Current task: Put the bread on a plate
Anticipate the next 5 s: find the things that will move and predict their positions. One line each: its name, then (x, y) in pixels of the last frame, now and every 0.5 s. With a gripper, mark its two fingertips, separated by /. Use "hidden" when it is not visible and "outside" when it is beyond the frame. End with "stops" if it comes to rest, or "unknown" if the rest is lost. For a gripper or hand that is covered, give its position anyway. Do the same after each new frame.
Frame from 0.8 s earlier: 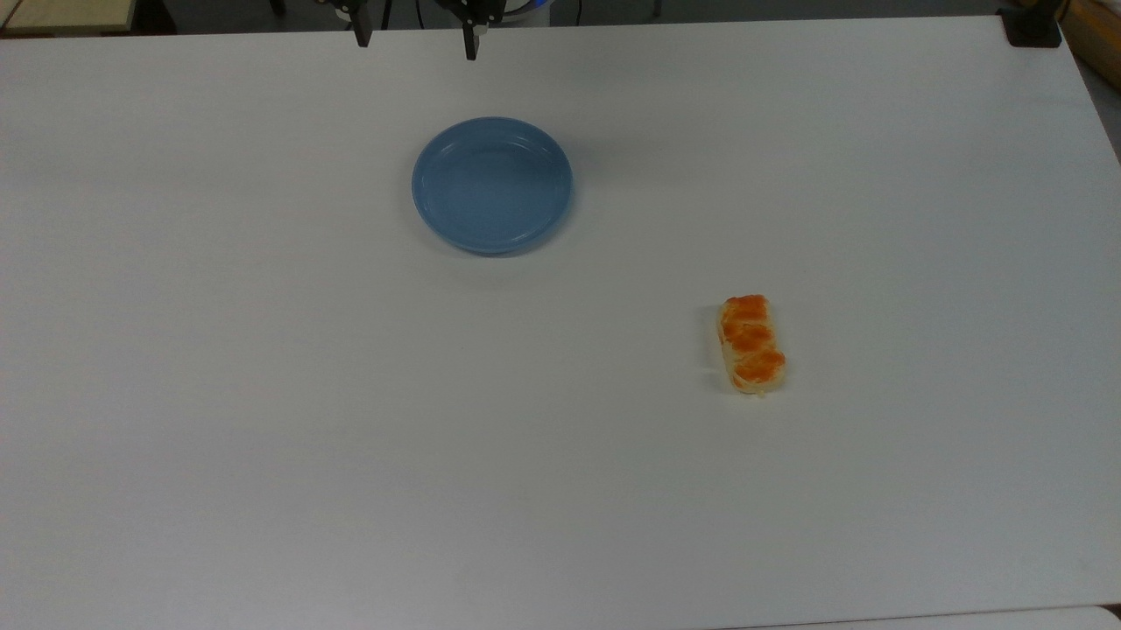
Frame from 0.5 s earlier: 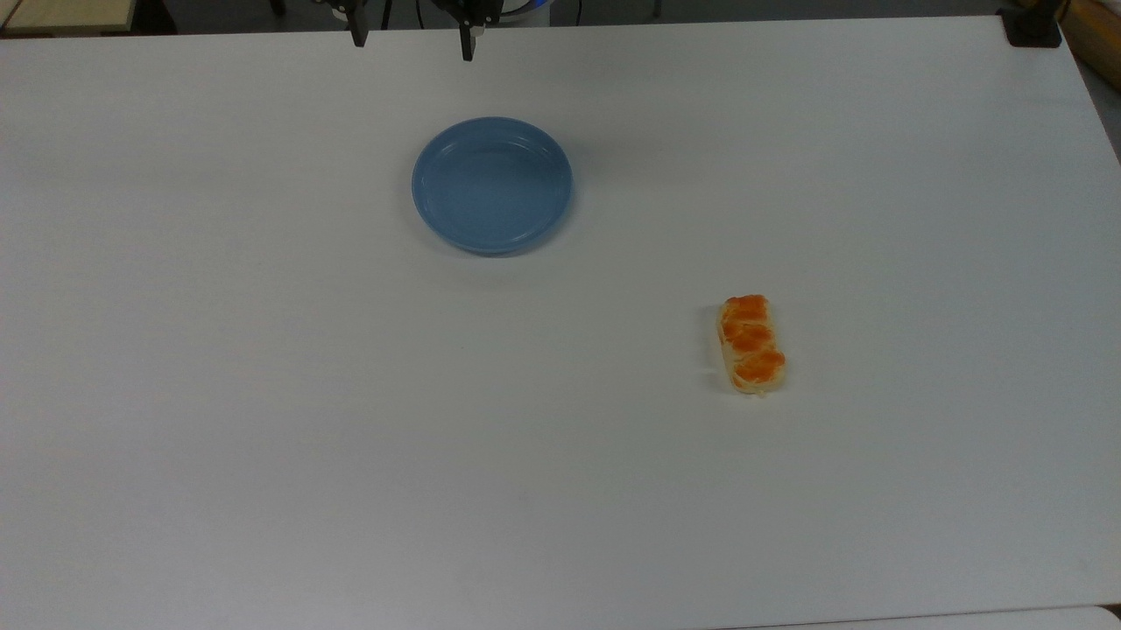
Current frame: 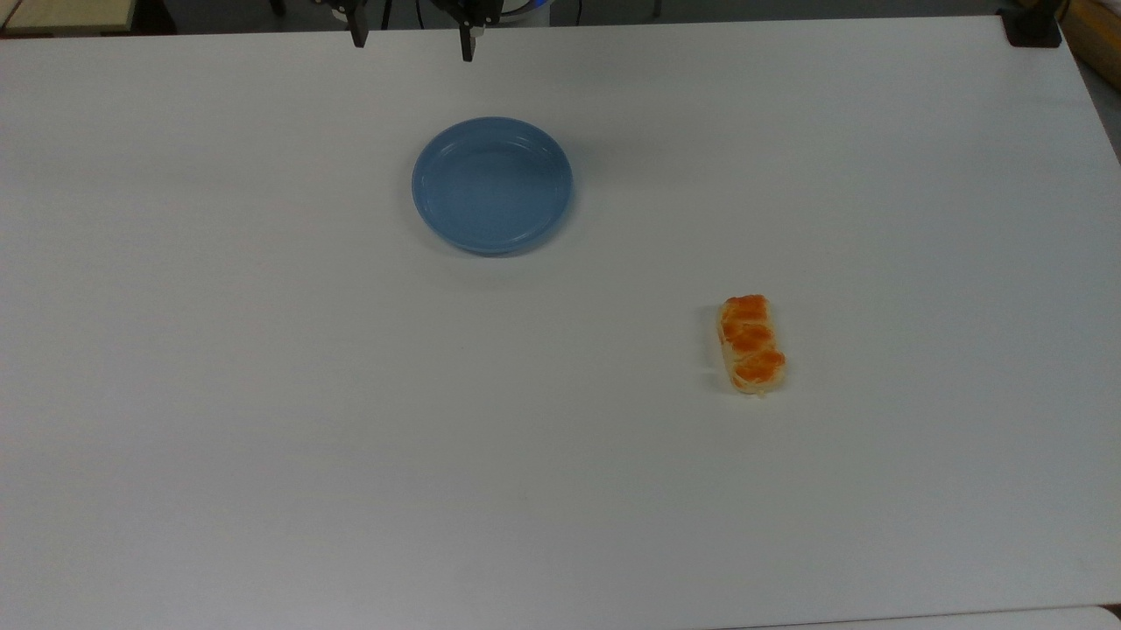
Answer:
golden bread roll: (751, 345) (751, 345) (751, 345) (751, 345) (751, 345) (751, 345) (752, 345) (757, 345) (749, 321) (673, 258) (567, 195)
gripper: (367, 44)/(464, 58) (367, 45)/(464, 59) (382, 50)/(478, 63) (438, 103)/(532, 109) (565, 182)/(651, 179) (674, 286)/(754, 285) (724, 339)/(803, 340) (732, 355)/(794, 354) (734, 353)/(780, 353) (649, 262)/(696, 262) (541, 192)/(588, 191)

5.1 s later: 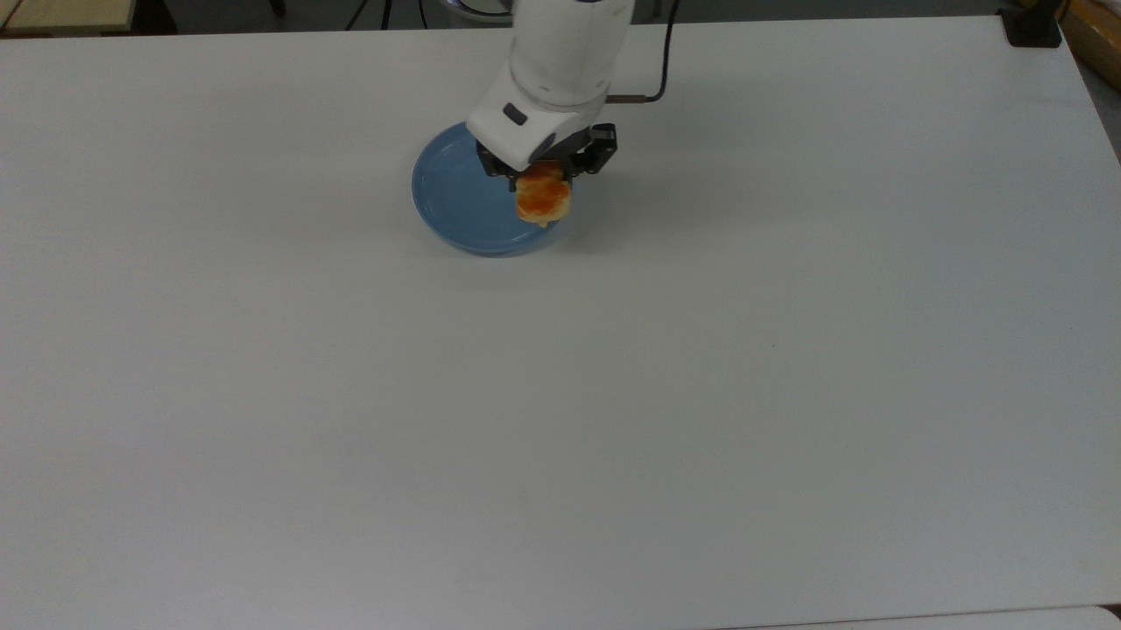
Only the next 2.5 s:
golden bread roll: (541, 180) (509, 183) stops
gripper: (518, 181)/(565, 181) (487, 183)/(531, 183) (474, 184)/(545, 183) (426, 144)/(511, 153) (373, 32)/(471, 42) (337, 34)/(434, 36)

